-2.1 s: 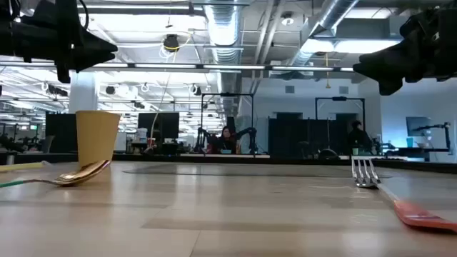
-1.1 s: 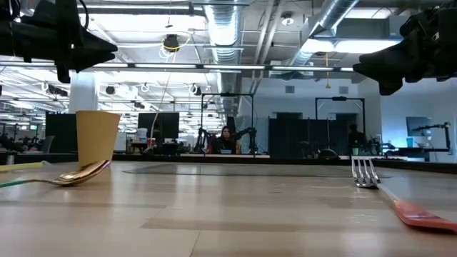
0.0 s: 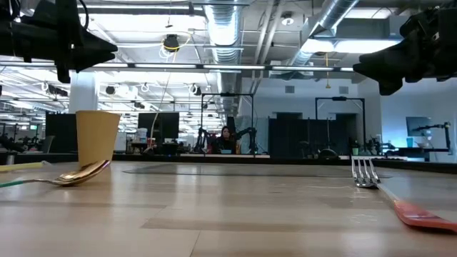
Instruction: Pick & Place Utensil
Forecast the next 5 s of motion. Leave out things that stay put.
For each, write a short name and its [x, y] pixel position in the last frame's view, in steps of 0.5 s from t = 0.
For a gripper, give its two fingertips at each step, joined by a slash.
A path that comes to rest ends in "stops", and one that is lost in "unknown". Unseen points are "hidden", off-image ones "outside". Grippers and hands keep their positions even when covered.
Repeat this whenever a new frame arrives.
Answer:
robot's left gripper: [115, 55]/[117, 49] [115, 55]/[117, 49] [115, 55]/[117, 49] [115, 55]/[117, 49] [115, 54]/[117, 49] [117, 43]/[118, 37] outside [173, 24]/[171, 16] [175, 13]/[173, 5] [173, 9]/[172, 0] [174, 8]/outside
robot's right gripper: [360, 61]/[354, 68] [360, 61]/[354, 68] [360, 61]/[354, 68] [359, 54]/[354, 63] [353, 51]/[353, 56] [367, 6]/[361, 15] outside [363, 27]/[357, 39] outside/[453, 77] outside outside

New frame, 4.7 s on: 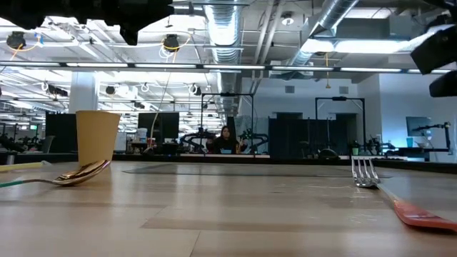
dark bowl: hidden [453, 81] [373, 75] [294, 69] [261, 89] [258, 128] [254, 145] [247, 146] stops
robot's left gripper: [173, 8]/outside [174, 7]/outside [174, 7]/outside [174, 7]/outside [174, 6]/outside [174, 6]/outside [174, 6]/outside [174, 6]/outside [174, 6]/outside [175, 14]/[174, 6] [219, 13]/[221, 8]
robot's right gripper: outside outside [361, 62]/[361, 62] [293, 65]/[293, 66] [275, 121]/[275, 121] [274, 137]/[274, 137] [273, 149]/[275, 149] [269, 145]/[272, 145] [259, 122]/[262, 124] [263, 119]/[265, 121] [270, 33]/[270, 36]

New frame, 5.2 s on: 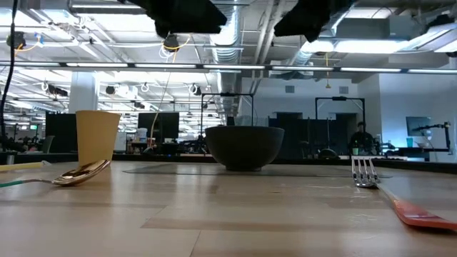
gold spoon with green handle: [51, 177] [51, 177] [51, 177] [58, 171] [92, 142] [126, 112] [176, 84] [184, 80] [184, 79] [188, 78] [191, 76]
robot's left gripper: [220, 29]/[225, 21] [188, 80]/[194, 64] [71, 148]/[73, 126] [9, 187]/[12, 177] [39, 203]/[40, 202] [127, 125]/[127, 124] [198, 81]/[198, 81] [200, 83]/[200, 83] [199, 83]/[199, 83] [199, 83]/[199, 83] [204, 82]/[206, 79]
robot's right gripper: [276, 31]/[276, 35] [268, 25]/[268, 28] [266, 14]/[266, 18] [265, 8]/[266, 11] [266, 12]/[266, 15] [266, 14]/[266, 17] [274, 44]/[274, 47] [257, 63]/[256, 63] [222, 83]/[219, 74] [215, 95]/[214, 85] [217, 93]/[217, 91]

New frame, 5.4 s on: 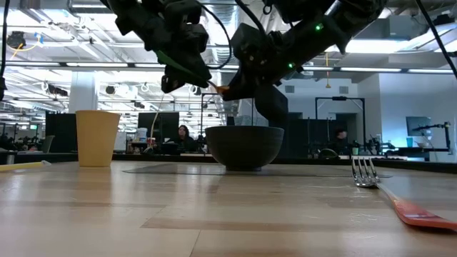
gold spoon with green handle: [194, 75] [205, 81] [211, 85] [211, 86] [211, 87] [211, 86] [212, 85] [212, 86] [213, 87] [216, 95] [213, 120]
robot's left gripper: [208, 84]/[209, 77] [209, 86]/[211, 79] [209, 84]/[210, 81] [209, 83]/[210, 82] [209, 85]/[212, 74] [204, 95]/[208, 87] [207, 92]/[210, 85] [208, 91]/[209, 89] [209, 89]/[210, 88] [203, 96]/[205, 94] [203, 106]/[203, 106]
robot's right gripper: [224, 98]/[224, 97] [237, 108]/[237, 106] [240, 110]/[240, 108] [240, 110]/[240, 109] [240, 110]/[240, 109] [240, 107]/[240, 106] [241, 110]/[241, 109] [241, 111]/[241, 109] [240, 111]/[239, 106] [240, 80]/[240, 75] [267, 59]/[267, 59]

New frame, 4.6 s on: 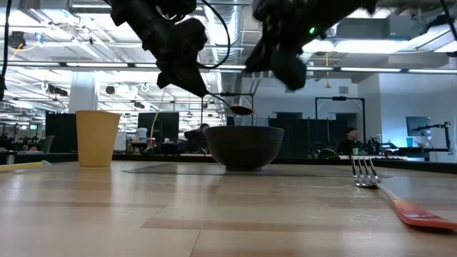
gold spoon with green handle: [217, 96] [211, 126] [214, 128] [216, 131] [218, 133] stops
fork with red handle: [397, 198] [397, 198] [397, 198] [397, 198] [397, 198] [397, 198] [397, 198] [397, 198] [397, 198] [346, 174] [304, 71]
robot's left gripper: [204, 96]/[205, 94] [204, 107]/[204, 107] [211, 104]/[211, 103] [211, 103]/[212, 103] [211, 104]/[214, 102] [229, 86]/[232, 84] [229, 67]/[231, 64] [224, 53]/[226, 50] stops
robot's right gripper: [246, 70]/[246, 66] [267, 58]/[267, 58] [267, 59]/[267, 59] [267, 59]/[267, 59] [267, 59]/[267, 59] [266, 57]/[266, 57] [306, 53]/[299, 58] [441, 149]/[389, 152] [409, 207]/[379, 201] [363, 185]/[360, 185] [308, 66]/[307, 66]

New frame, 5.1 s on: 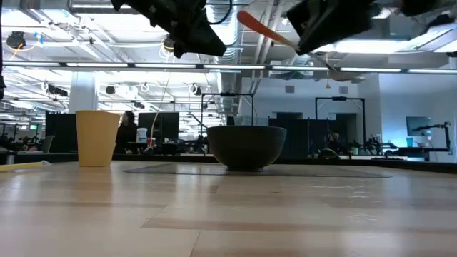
fork with red handle: [297, 47] [262, 74] [228, 114] [223, 128] [224, 131] stops
robot's left gripper: [223, 53]/[225, 49] [197, 14]/[198, 9] [191, 24]/[192, 19] [191, 24]/[192, 19] [191, 24]/[192, 19] [191, 24]/[192, 19] [191, 24]/[192, 19] [178, 42]/[179, 38] [153, 60]/[154, 58] [118, 74]/[120, 72] [117, 75]/[121, 70]
robot's right gripper: [301, 52]/[300, 52] [248, 57]/[248, 57] [220, 114]/[220, 114] [222, 125]/[222, 125] [226, 129]/[226, 129] [229, 133]/[228, 132] [237, 96]/[236, 96] [271, 14]/[269, 15] [288, 32]/[287, 33] [287, 43]/[287, 43] [286, 30]/[286, 31]

